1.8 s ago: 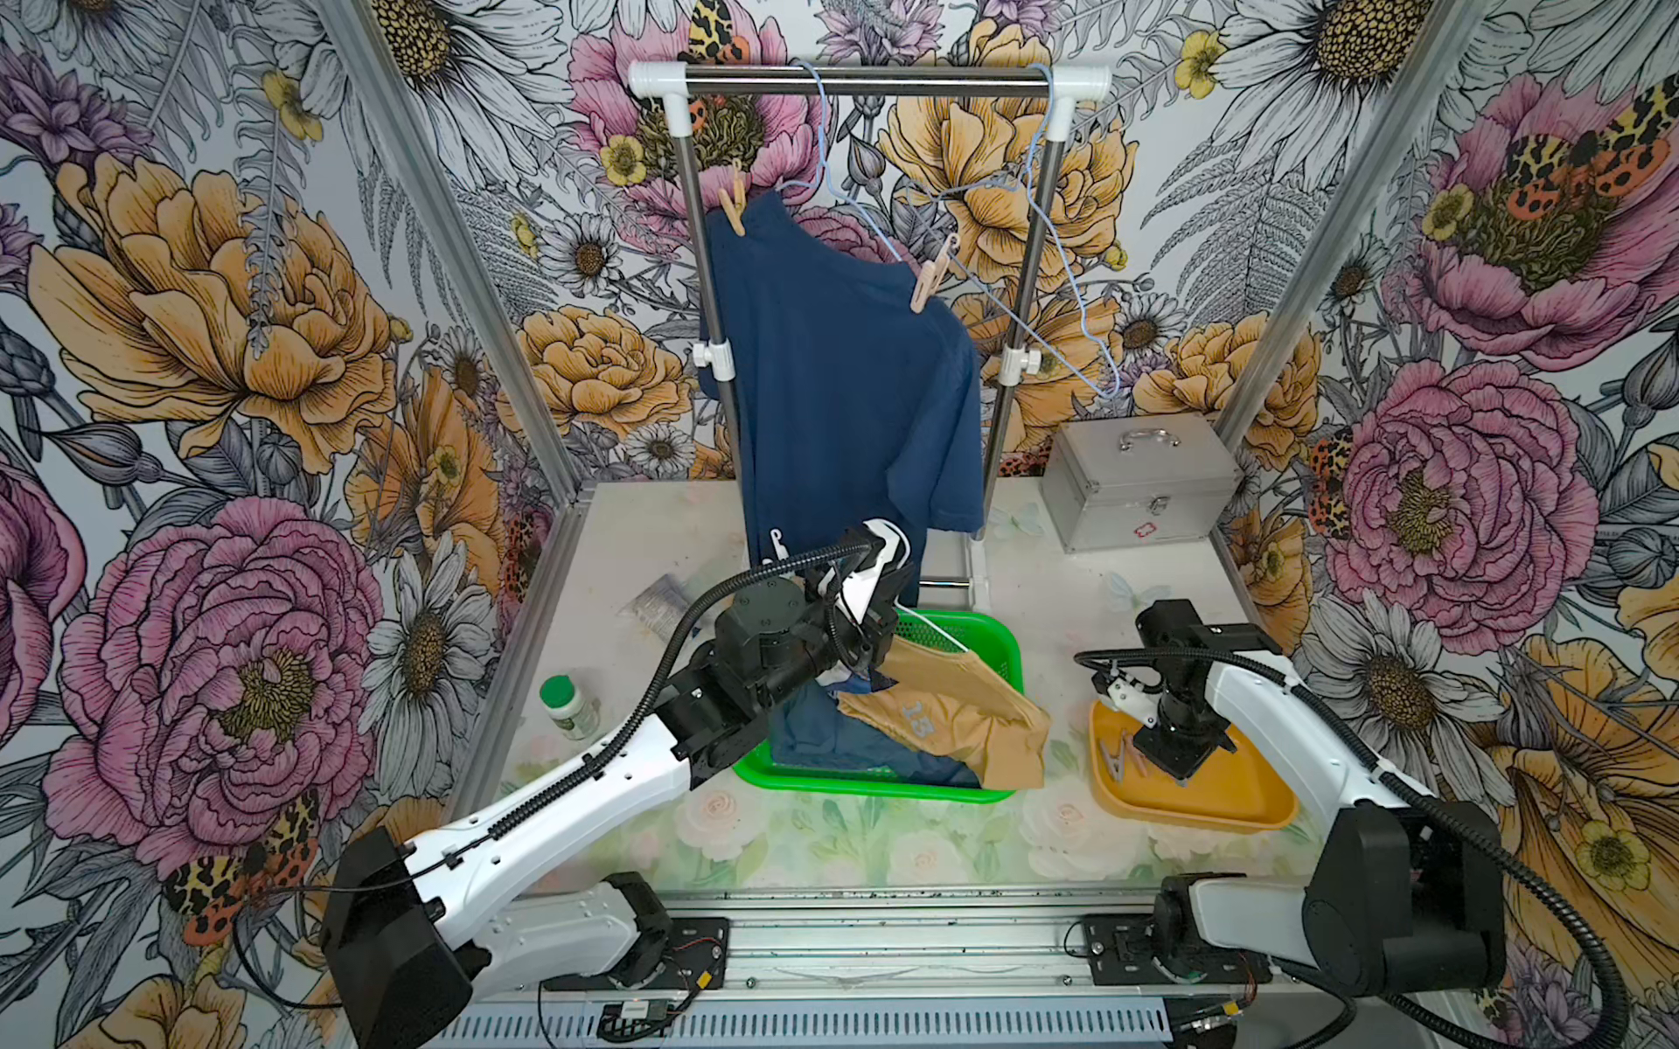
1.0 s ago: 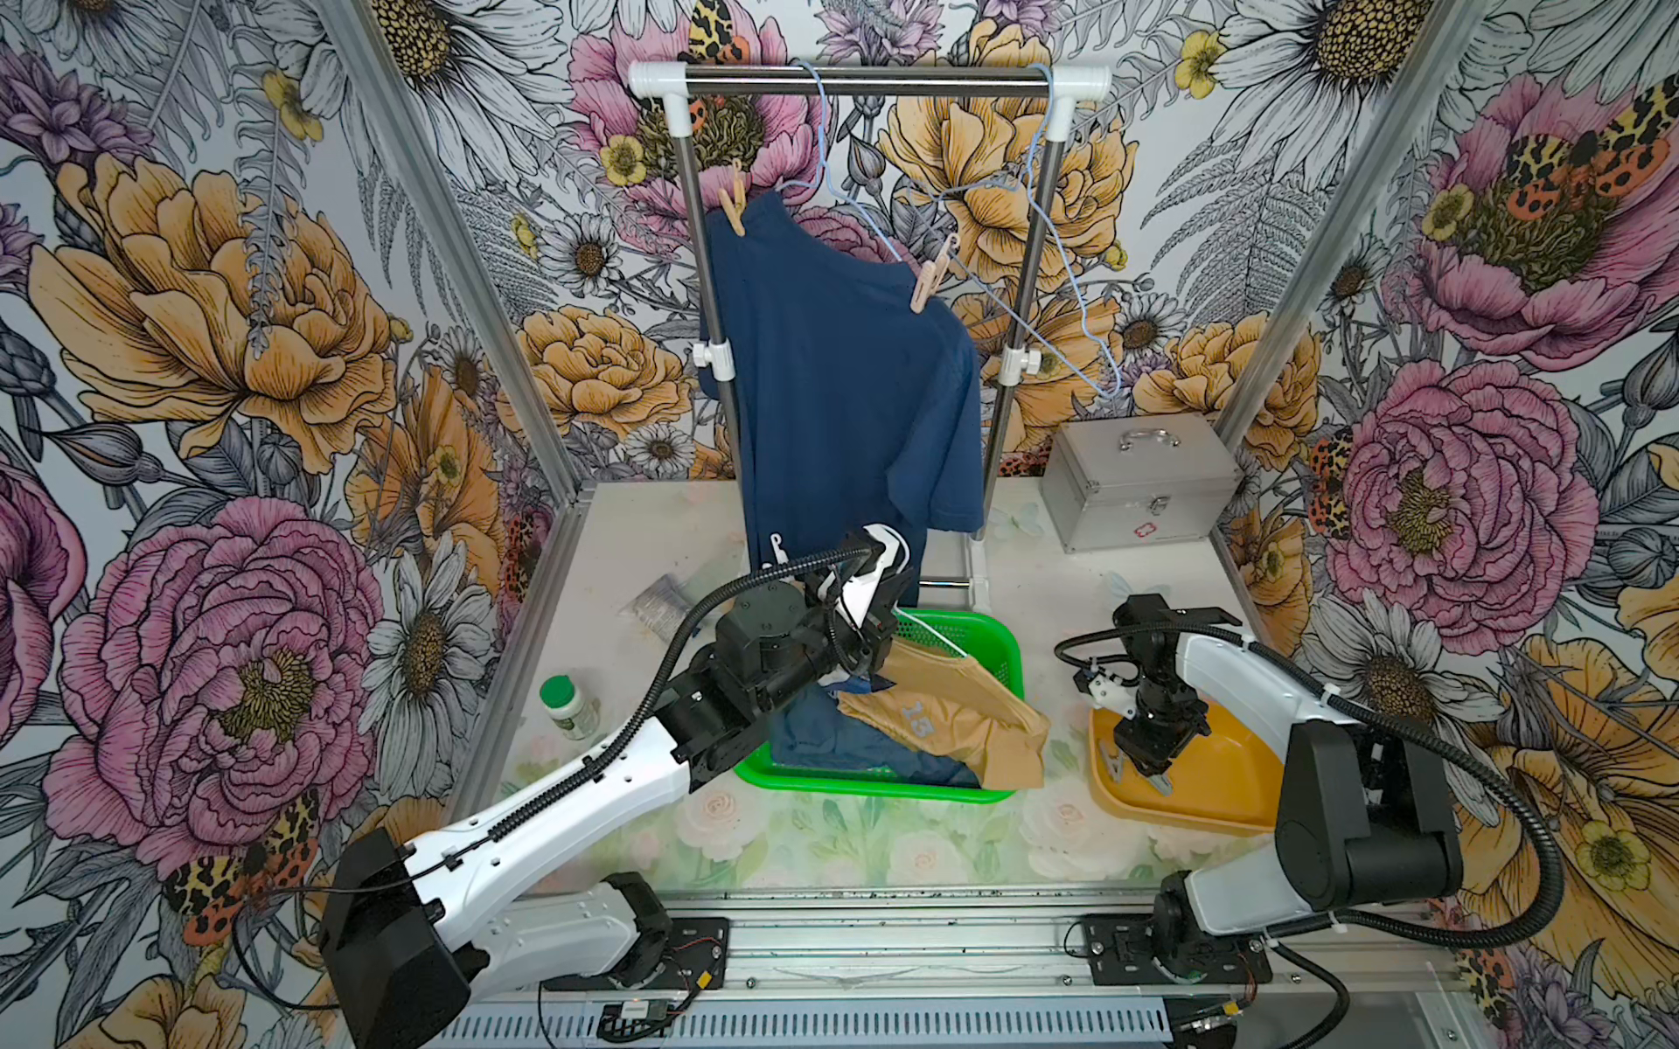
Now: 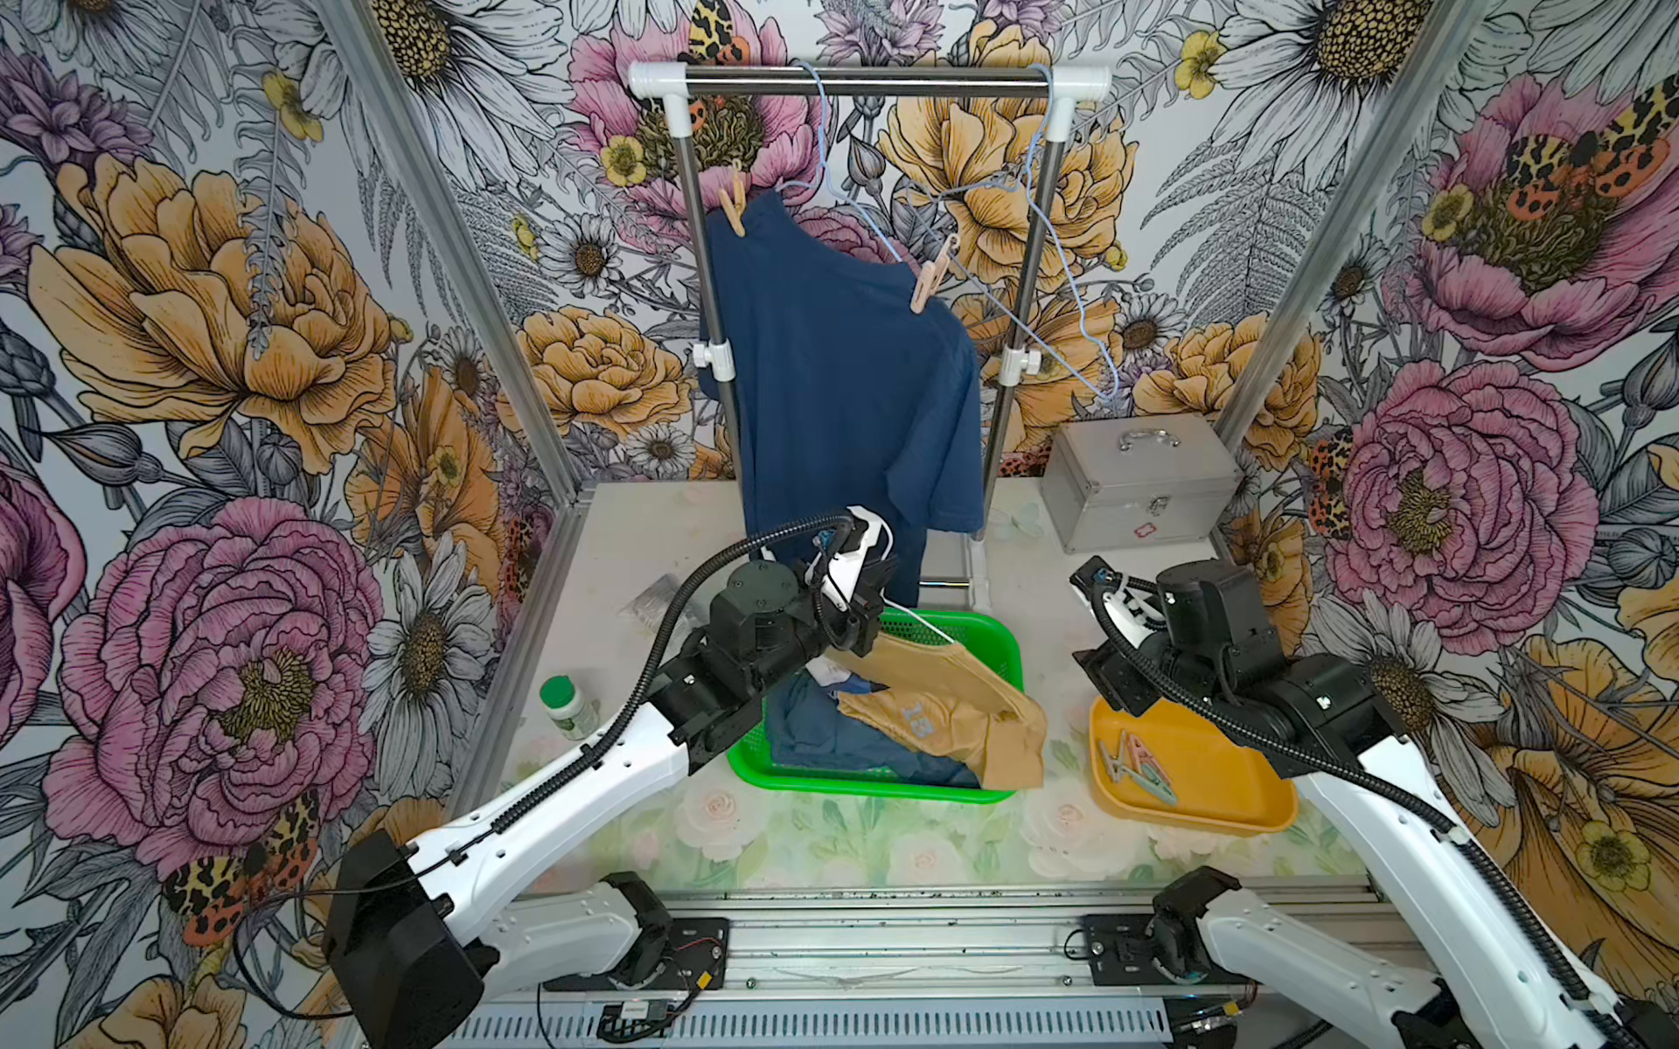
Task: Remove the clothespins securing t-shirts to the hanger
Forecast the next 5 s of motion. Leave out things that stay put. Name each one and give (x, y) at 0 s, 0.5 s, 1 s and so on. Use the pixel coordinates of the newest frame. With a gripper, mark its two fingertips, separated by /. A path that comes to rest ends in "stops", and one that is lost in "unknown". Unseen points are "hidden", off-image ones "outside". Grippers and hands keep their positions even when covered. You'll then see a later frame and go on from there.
white wire hanger: (879, 624) (895, 622) (905, 619) (911, 619) (916, 619) (925, 622) (931, 627) stops
white clothespin: (761, 556) (782, 551) (790, 551) (797, 553) (805, 563) (812, 582) (819, 606) (824, 619) stops
robot's left gripper: (893, 559)/(895, 561) (913, 559)/(915, 561) (920, 556)/(923, 558) (923, 558)/(925, 560) (870, 541)/(913, 574) (743, 543)/(797, 606) (778, 581)/(803, 659) (810, 600)/(819, 670) (790, 585)/(802, 654) (817, 596)/(822, 653) (822, 615)/(824, 635)
robot's right gripper: (1077, 655)/(1119, 619) (1009, 618)/(1046, 577) (919, 607)/(939, 575) (888, 590)/(893, 581) (890, 593)/(891, 591) (907, 581)/(908, 578) (912, 612)/(912, 609) (910, 621)/(910, 618) stops

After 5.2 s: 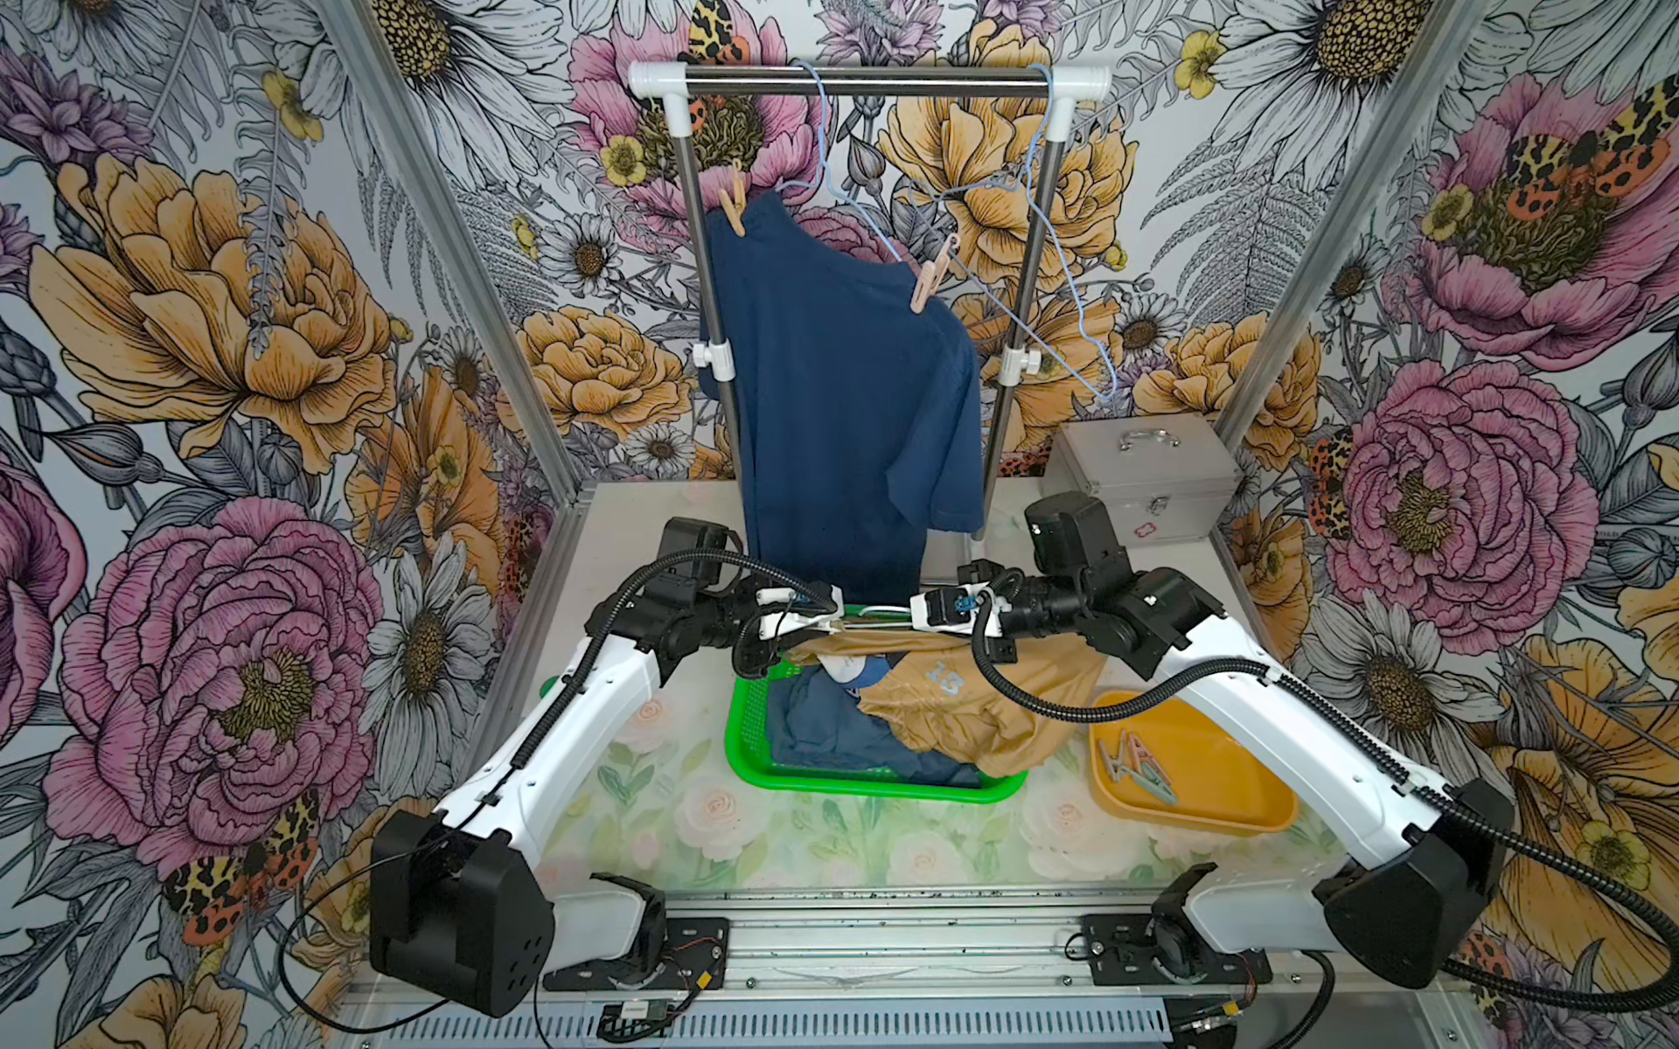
tan t-shirt: (960, 692) (963, 690) (955, 687) (935, 700) (923, 703) stops
white clothespin: (829, 616) (803, 606) (795, 611) (821, 629) (848, 657) (856, 660) (861, 637) (862, 635) (860, 635) (860, 635) (931, 603)
robot's left gripper: (822, 614)/(824, 632) (791, 602)/(795, 621) (798, 612)/(804, 632) (822, 642)/(827, 662) (848, 669)/(854, 686) (856, 660)/(864, 674) (860, 627)/(872, 638) (868, 627)/(880, 635) (870, 629)/(882, 636) (863, 623)/(889, 640) (879, 615)/(905, 639)
robot's right gripper: (912, 627)/(912, 623) (913, 622)/(912, 619) (867, 611)/(867, 608) (854, 636)/(855, 634) (863, 639)/(869, 630) (888, 655)/(915, 618) (915, 671)/(951, 622) (875, 641)/(896, 608) (866, 638)/(876, 618) (876, 635)/(881, 625) (944, 610)/(950, 600)

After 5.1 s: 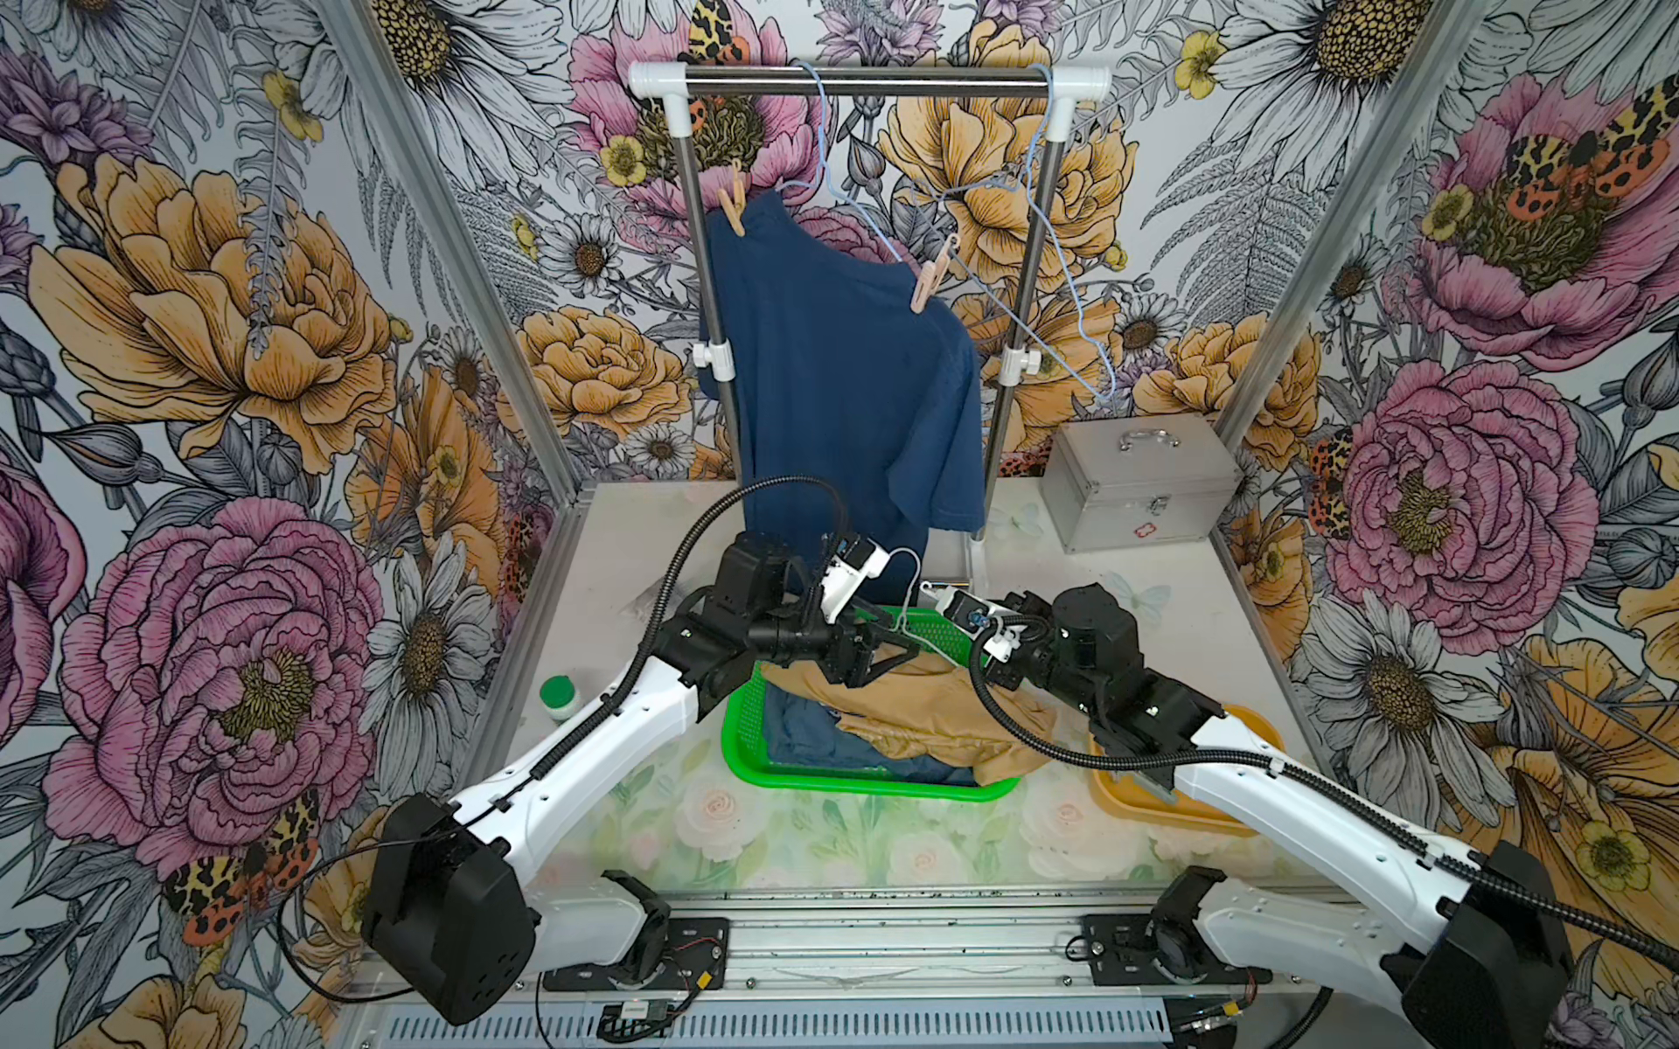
white clothespin: (942, 598) (1041, 635) hidden hidden hidden hidden (1148, 782) stops
robot's left gripper: (892, 621)/(917, 651) (991, 669)/(1011, 728) (1053, 668)/(1075, 726) (1068, 676)/(1090, 730) (1054, 689)/(1077, 741) (1052, 693)/(1075, 744) (1016, 622)/(1045, 671) (921, 605)/(956, 643) (849, 614)/(889, 646) (820, 611)/(863, 638) (807, 613)/(851, 638)
robot's right gripper: (956, 611)/(961, 601) (1047, 648)/(1054, 638) (1134, 711)/(1143, 703) (1149, 758)/(1156, 750) (1151, 781)/(1157, 773) (1142, 794)/(1160, 772) (1152, 717)/(1195, 684) (1094, 606)/(1156, 602) (950, 634)/(993, 632) (888, 632)/(915, 627) (879, 636)/(907, 630)

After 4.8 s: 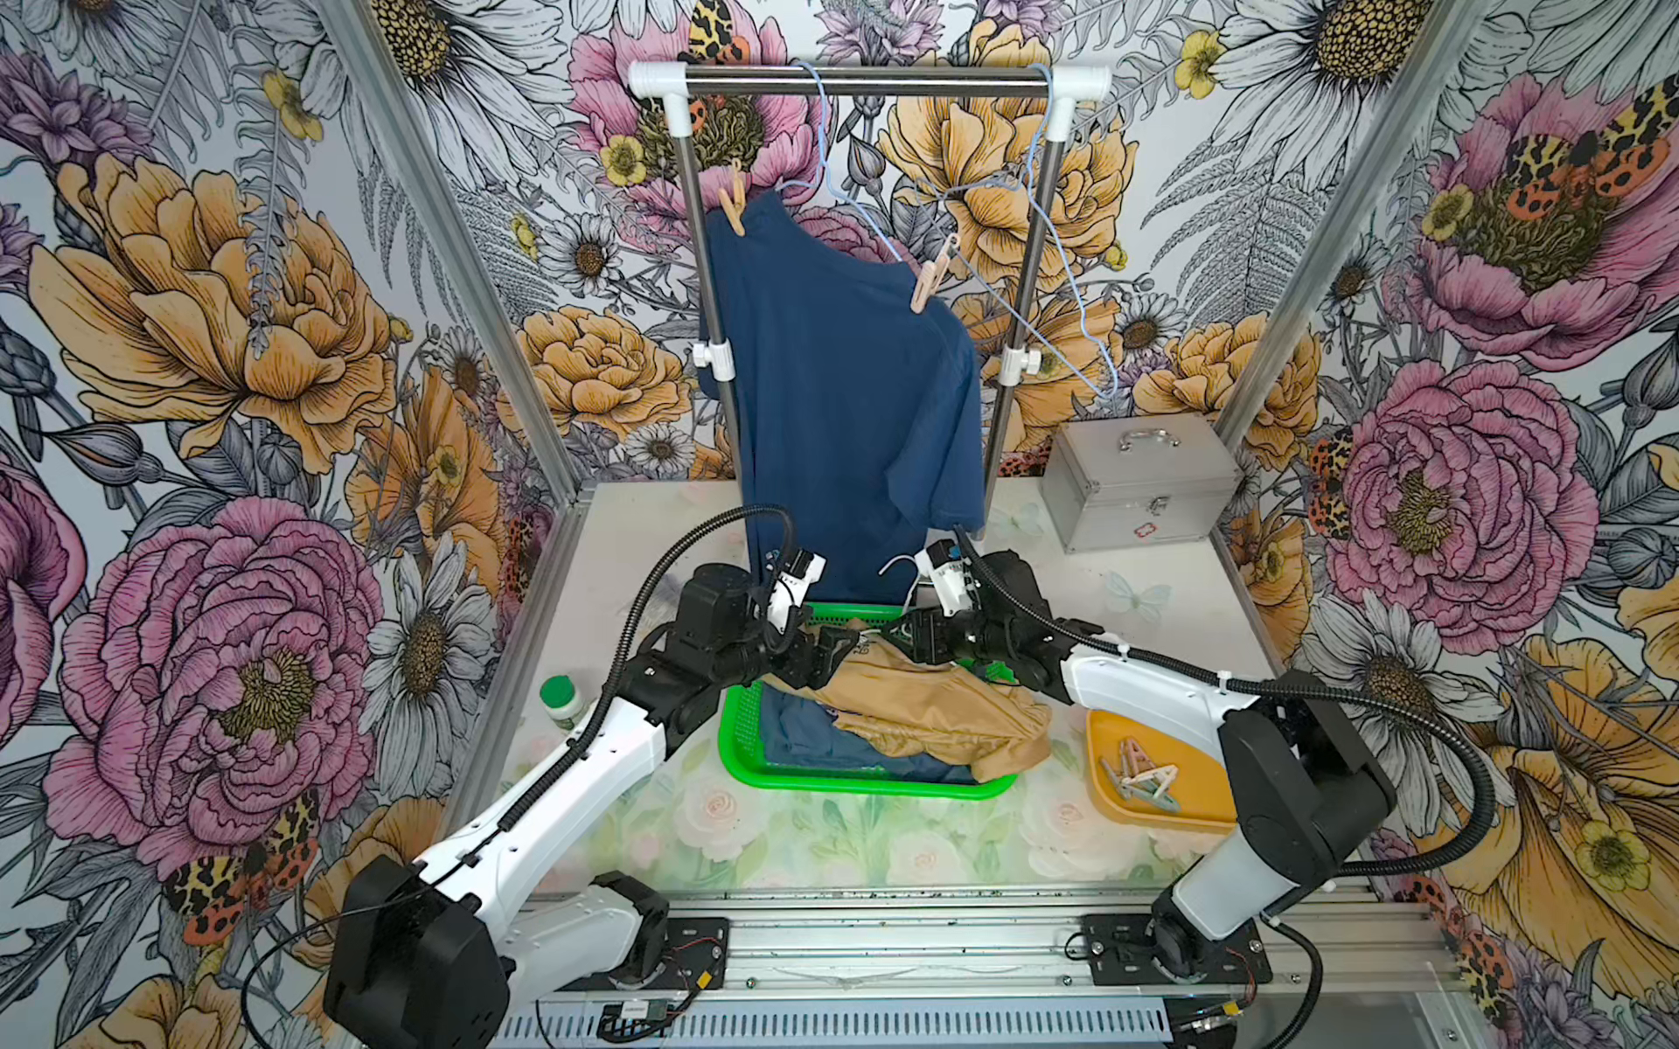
white wire hanger: (897, 648) (897, 650) (895, 646) (897, 635) (915, 583) (938, 574) (962, 581) (947, 561) (919, 533) (852, 462) (944, 498)
tan t-shirt: (916, 703) (916, 703) (913, 701) (915, 698) (921, 666) (939, 661) (948, 662) (933, 656) (910, 649) (890, 673) (901, 698)
robot's left gripper: (812, 613)/(855, 638) (801, 613)/(845, 637) (784, 608)/(829, 629) (771, 597)/(817, 620) (731, 527)/(776, 554) (751, 553)/(784, 590) (789, 578)/(789, 579) (746, 548)/(747, 548) (763, 549)/(764, 550) (792, 560)/(793, 560) (834, 618)/(835, 619)
robot's right gripper: (881, 632)/(905, 627) (879, 641)/(908, 633) (875, 630)/(881, 628) (875, 624)/(877, 623) (903, 528)/(904, 526) (937, 541)/(938, 538) (956, 549)/(957, 546) (1006, 551)/(1007, 548) (966, 518)/(967, 514) (873, 432)/(875, 429) (963, 472)/(965, 469)

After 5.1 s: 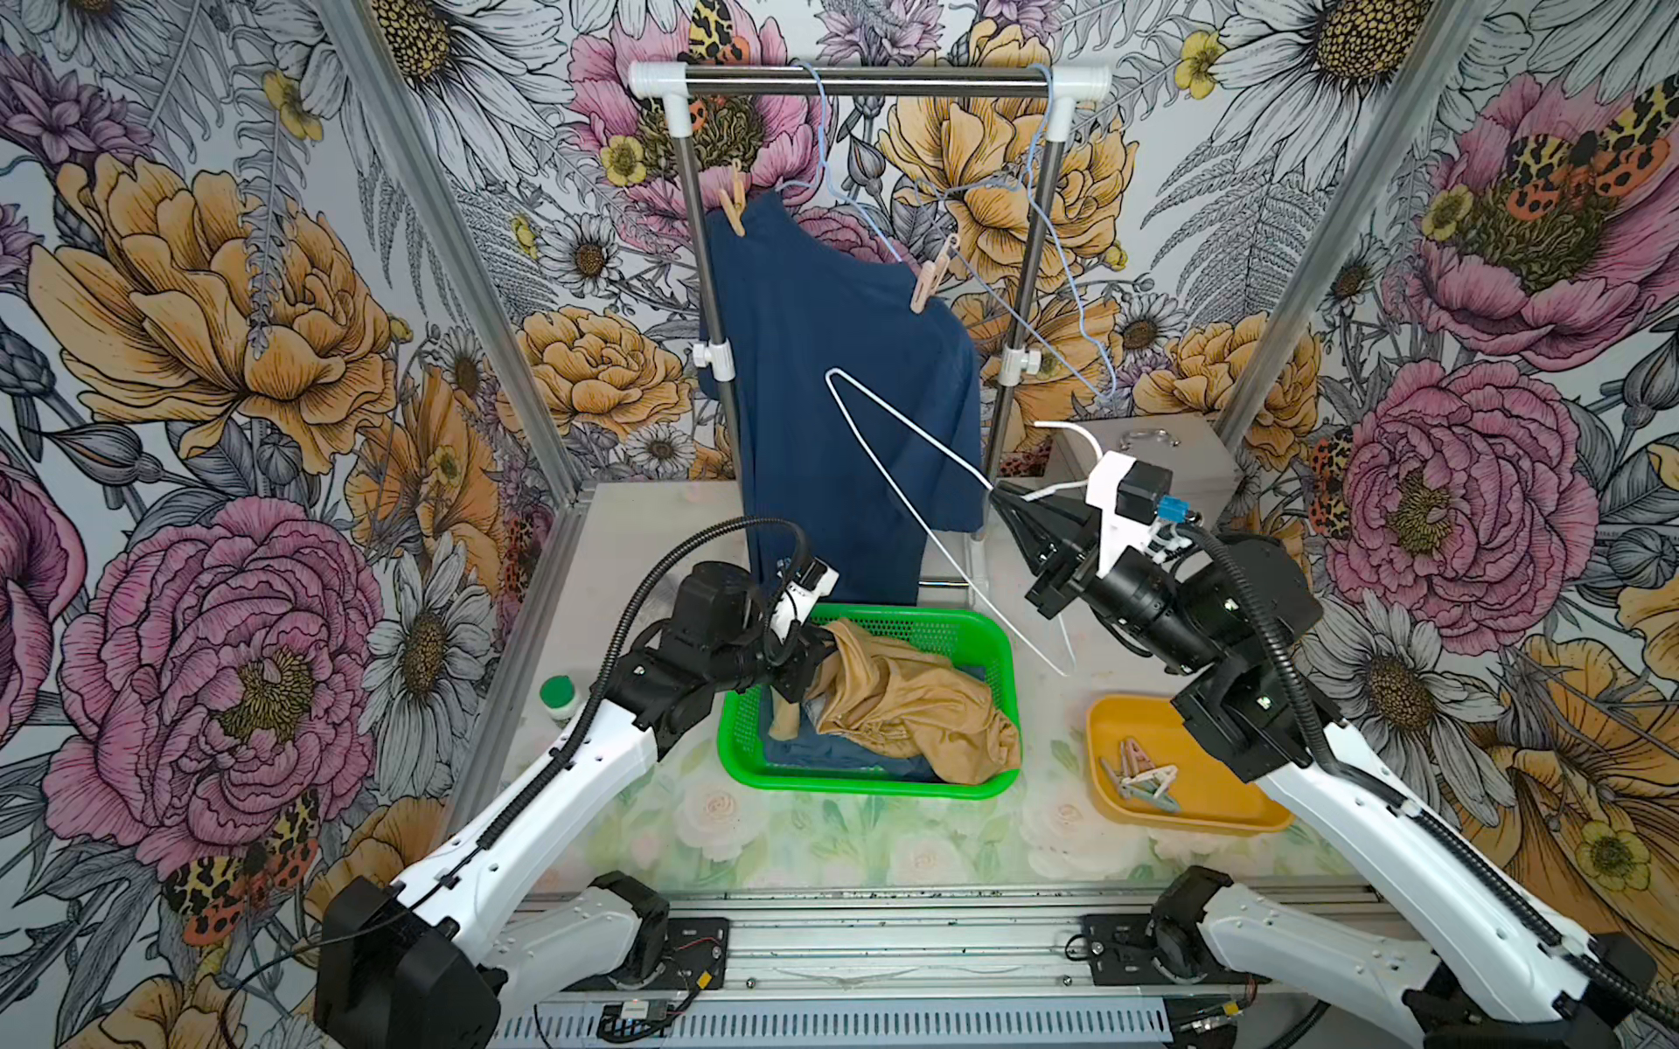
white wire hanger: (971, 511) (1005, 598) (1004, 617) (1003, 622) (1007, 622) (1001, 622) (997, 622) (995, 619) (957, 599) (892, 566) (897, 570)
robot's left gripper: (841, 640)/(841, 641) (836, 660)/(873, 693) (799, 622)/(853, 663) (814, 639)/(861, 690) (790, 608)/(831, 674) (911, 543)/(925, 602) (964, 561)/(969, 589) (968, 576)/(968, 580) (932, 554)/(932, 557) (882, 531)/(882, 534) (882, 534)/(884, 546)
robot's right gripper: (990, 492)/(993, 489) (1000, 580)/(1002, 577) (988, 584)/(990, 582) (987, 576)/(989, 574) (982, 583)/(985, 581) (973, 580)/(975, 578) (969, 581)/(971, 580) (969, 580)/(971, 579) (982, 594)/(999, 580) (1021, 641)/(1034, 630) (1030, 649)/(1032, 647)

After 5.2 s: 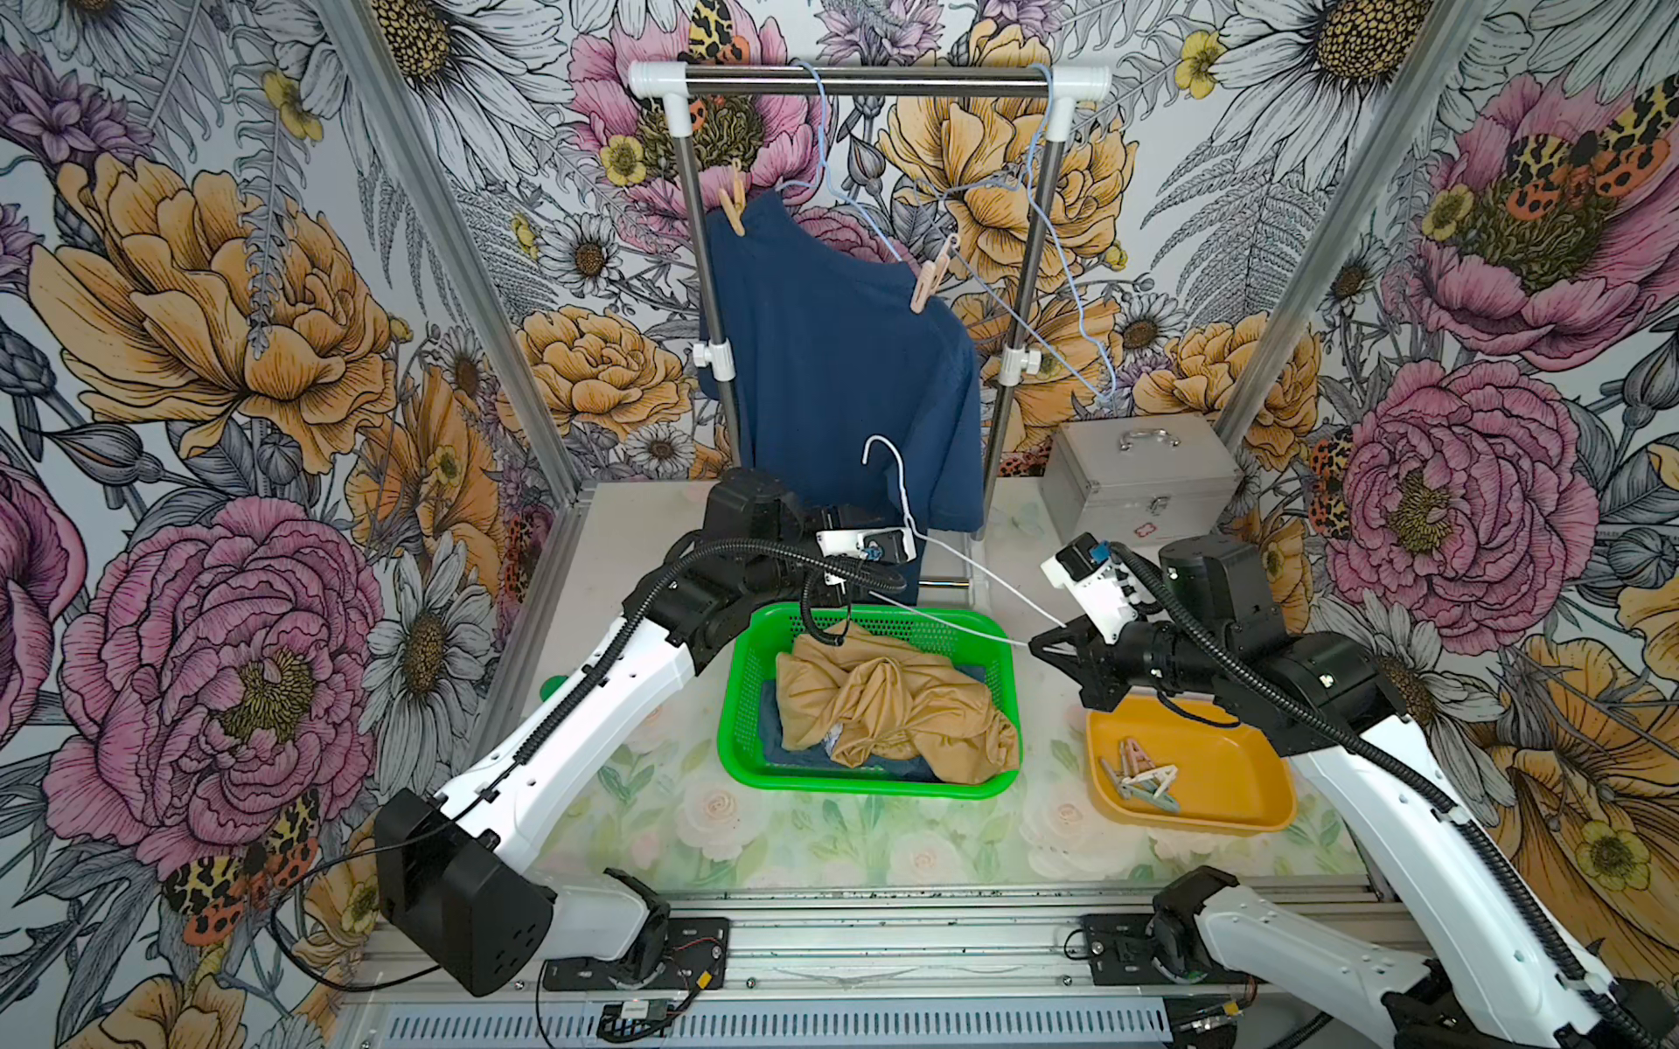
white wire hanger: (900, 569) (966, 494) (1033, 420) (1065, 350) (1044, 287) (1015, 239) (997, 231) (986, 233) (989, 240) stops
robot's left gripper: (881, 520)/(889, 563) (855, 497)/(876, 558) (845, 495)/(875, 559) (887, 466)/(920, 528) (880, 354)/(924, 408) (867, 290)/(909, 327) (869, 237)/(911, 274) (873, 234)/(914, 268) (869, 224)/(911, 258) (869, 259)/(909, 289) (813, 271)/(857, 303)
robot's right gripper: (1032, 647)/(1033, 646) (1055, 641)/(1057, 640) (1116, 577)/(1118, 575) (1200, 514)/(1202, 512) (1151, 444)/(1154, 442) (1089, 372)/(1092, 371) (1055, 354)/(1058, 353) (1040, 361)/(1042, 361) (1033, 380)/(1058, 373) (1067, 418)/(1102, 407) (996, 370)/(1033, 348)

